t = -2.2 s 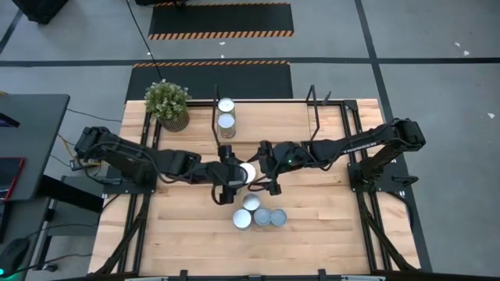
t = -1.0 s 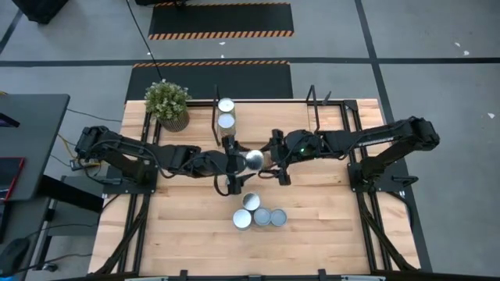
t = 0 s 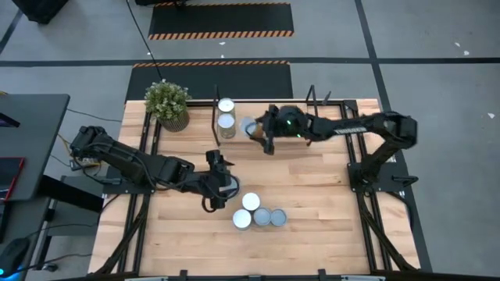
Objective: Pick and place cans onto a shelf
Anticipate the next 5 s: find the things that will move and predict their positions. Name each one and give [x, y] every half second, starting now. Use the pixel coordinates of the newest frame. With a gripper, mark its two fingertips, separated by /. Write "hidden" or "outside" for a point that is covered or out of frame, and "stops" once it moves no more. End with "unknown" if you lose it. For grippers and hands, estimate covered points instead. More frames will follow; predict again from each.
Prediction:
orange-labelled can: [250, 127] [245, 107] [248, 111] [254, 114] [254, 112] [251, 114] [245, 116] stops
robot's left gripper: [234, 164]/[237, 187] [230, 165]/[233, 188] [230, 165]/[233, 187] [230, 166]/[233, 188] [230, 166]/[233, 188] [230, 166]/[233, 188] [230, 165]/[233, 187] [228, 161]/[233, 182] [225, 153]/[233, 173] [225, 155]/[233, 176] [220, 182]/[224, 203]
robot's right gripper: [250, 137]/[252, 121] [244, 117]/[247, 104] [247, 120]/[249, 107] [251, 123]/[254, 108] [263, 120]/[267, 104] [259, 108]/[265, 92] [253, 108]/[259, 91] [259, 121]/[264, 105] [252, 116]/[258, 100] [256, 116]/[261, 99] [257, 162]/[256, 142]

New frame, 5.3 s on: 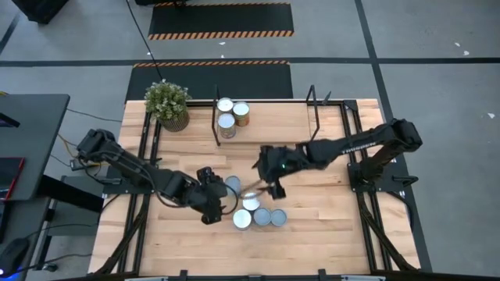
blue-labelled can: [242, 219] [242, 219] [242, 219] [242, 219] hidden hidden hidden hidden [241, 143] [249, 125] [247, 126]
robot's left gripper: [221, 184]/[226, 206] [223, 193]/[227, 215] [226, 208]/[229, 230] [228, 217]/[231, 238] [213, 217]/[216, 240] [214, 216]/[217, 239] [212, 216]/[215, 240] [212, 216]/[213, 240] [223, 197]/[225, 221] [234, 192]/[234, 213] [219, 174]/[220, 192]
robot's right gripper: [257, 190]/[252, 169] [253, 209]/[249, 188] [253, 219]/[248, 196] [245, 232]/[239, 210] [242, 231]/[233, 210] [245, 228]/[237, 210] [242, 227]/[235, 210] [238, 196]/[233, 176] [243, 144]/[243, 126] [249, 127]/[251, 112] [245, 128]/[248, 112]

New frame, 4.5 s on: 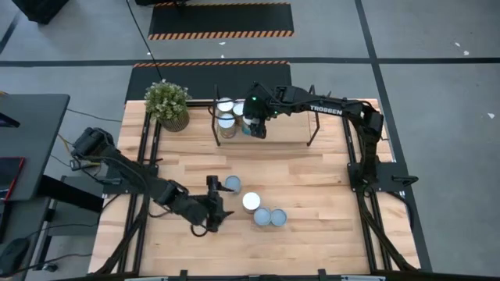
robot's left gripper: [234, 192]/[234, 213] [219, 174]/[220, 192] [218, 166]/[221, 183] stops
robot's right gripper: [249, 127]/[251, 112] [245, 128]/[248, 112] [244, 132]/[246, 116] [243, 132]/[245, 115] [242, 130]/[246, 112] [254, 132]/[257, 114] [253, 124]/[258, 107] [253, 126]/[259, 109] [251, 158]/[253, 141] [244, 187]/[243, 167] [242, 201]/[240, 181]

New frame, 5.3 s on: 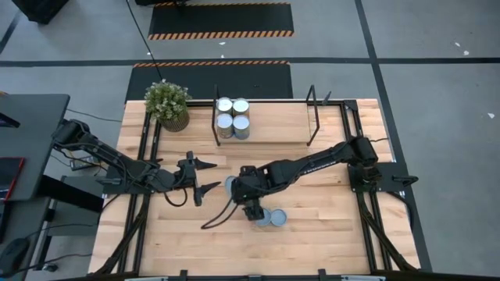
robot's right gripper: [243, 209]/[240, 188] [249, 209]/[246, 188] [253, 197]/[252, 179] [257, 173]/[257, 156] [262, 133]/[265, 117] [259, 114]/[262, 99] [261, 115]/[265, 101] [261, 115]/[266, 101] [258, 110]/[265, 96] [280, 95]/[288, 81] [273, 113]/[280, 99]

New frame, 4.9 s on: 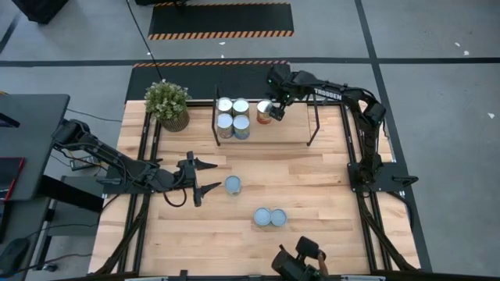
short blue-grey can: [233, 186] [233, 186] [233, 186] [233, 186] [233, 186] [233, 186] [241, 186] [258, 187] [262, 187] [262, 187] hidden
robot's left gripper: [218, 166]/[221, 183] [218, 166]/[221, 183] [218, 167]/[221, 184] [218, 167]/[221, 184] [218, 171]/[220, 188] [212, 176]/[215, 190] [229, 172]/[234, 185] [246, 173]/[251, 187] [250, 175]/[255, 189] stops
robot's right gripper: [275, 111]/[282, 98] [266, 115]/[273, 102] [264, 106]/[270, 90] [245, 128]/[249, 109] [237, 164]/[238, 144] [243, 180]/[243, 161] [256, 180]/[256, 161] [270, 184]/[269, 166] [278, 191]/[278, 172] [265, 197]/[265, 179] [266, 192]/[266, 177]

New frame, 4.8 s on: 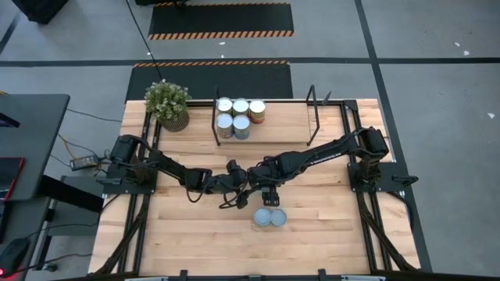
robot's left gripper: [253, 175]/[258, 189] [251, 174]/[254, 189] [245, 178]/[248, 193] [245, 179]/[248, 193] [245, 180]/[248, 194] [245, 180]/[248, 194] [244, 182]/[247, 196] [244, 182]/[247, 196] [233, 204]/[231, 218] [235, 218]/[235, 234] [249, 218]/[251, 234]
robot's right gripper: [265, 195]/[265, 178] [264, 171]/[264, 156] [260, 144]/[261, 129] [257, 135]/[258, 121] [257, 134]/[260, 120] [256, 133]/[259, 117] [271, 136]/[274, 120] [269, 134]/[272, 118] [274, 157]/[277, 141] [270, 206]/[266, 186] [272, 228]/[267, 207]

